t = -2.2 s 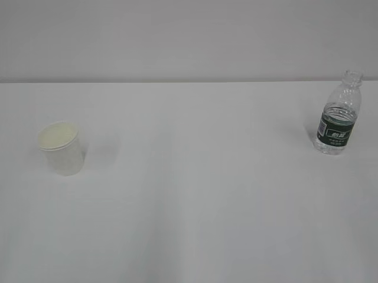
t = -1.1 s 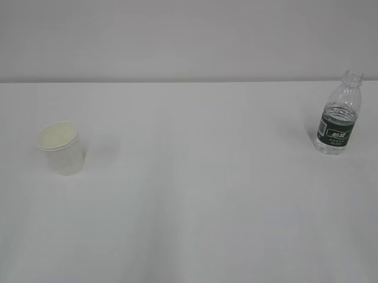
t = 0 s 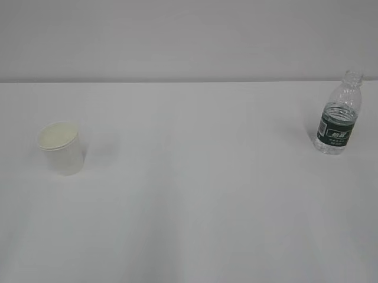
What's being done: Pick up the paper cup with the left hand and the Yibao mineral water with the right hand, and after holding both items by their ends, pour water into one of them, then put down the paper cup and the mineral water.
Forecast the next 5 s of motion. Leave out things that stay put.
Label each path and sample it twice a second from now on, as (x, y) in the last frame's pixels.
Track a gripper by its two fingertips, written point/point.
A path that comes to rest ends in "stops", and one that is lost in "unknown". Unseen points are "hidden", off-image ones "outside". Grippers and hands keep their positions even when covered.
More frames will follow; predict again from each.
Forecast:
robot's right gripper: outside outside outside outside outside (264, 56)/outside outside outside outside outside outside

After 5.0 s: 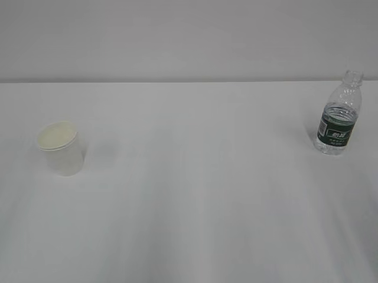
robot's right gripper: outside outside (373, 145)/outside (376, 141)/outside (369, 146)/outside (357, 163)/outside (356, 176)/outside (353, 185)/outside (352, 173)/outside (353, 172)/outside (352, 169)/outside

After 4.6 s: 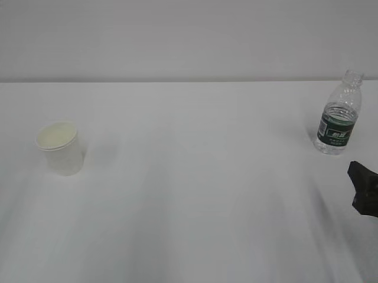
robot's left gripper: outside outside outside outside/(22, 160) outside/(1, 185) outside/(13, 184) (0, 197)/(35, 203) (5, 201)/(39, 207) (3, 189)/(37, 193) stops
robot's right gripper: (353, 172)/outside (352, 167)/outside (352, 167)/outside (352, 167)/outside (347, 167)/outside (346, 167)/outside (351, 164)/outside (346, 160)/outside (338, 153)/(376, 151) (329, 151)/(365, 148) (330, 148)/(366, 145)

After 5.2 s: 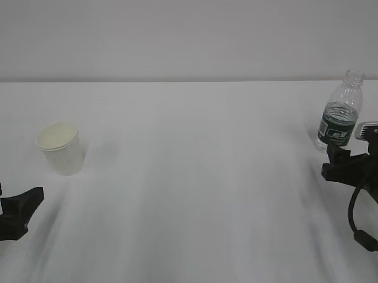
robot's right gripper: (330, 150)/(367, 148) (344, 149)/(377, 148) (353, 149)/outside (347, 143)/(374, 140) (346, 139)/(372, 135) (345, 144)/outside (337, 163)/(371, 157) (336, 154)/(369, 148) (334, 146)/(366, 139) (333, 135)/(364, 128) (327, 141)/(357, 136)

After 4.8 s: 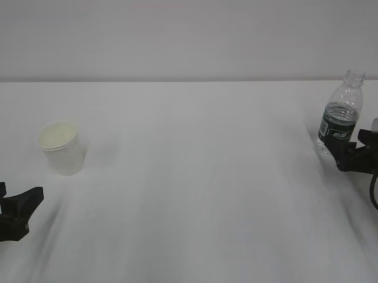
clear water bottle with green label: (339, 114) (339, 114) (339, 114) (339, 114) (340, 114) (341, 113) (340, 113) (339, 113) (340, 108) (341, 95) (343, 79)
robot's right gripper: (329, 143)/(359, 136) (326, 136)/(355, 130) (314, 134)/(342, 127) (314, 127)/(342, 120) (315, 127)/(341, 121) (316, 127)/(340, 121) (318, 127)/(337, 122) (317, 127)/(336, 123) (315, 126)/(334, 121) (316, 114)/(335, 107) (316, 100)/(334, 91)

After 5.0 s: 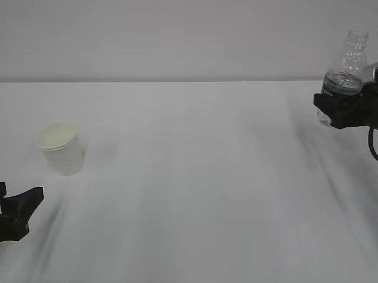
clear water bottle with green label: (343, 80) (344, 64) (346, 53) (334, 53) (315, 58) (302, 64) stops
robot's left gripper: (7, 189)/(37, 192) (7, 189)/(37, 192) (7, 189)/(37, 192) (7, 189)/(37, 192) (7, 189)/(37, 192) (7, 189)/(37, 192) (7, 189)/(37, 192) (8, 190)/(37, 194) (28, 182)/(56, 186) (40, 178)/(67, 182) (45, 171)/(71, 174)
robot's right gripper: (316, 101)/(334, 92) (314, 88)/(332, 77) (313, 82)/(329, 70) (307, 79)/(321, 66) (273, 94)/(284, 78) (271, 98)/(282, 82) stops

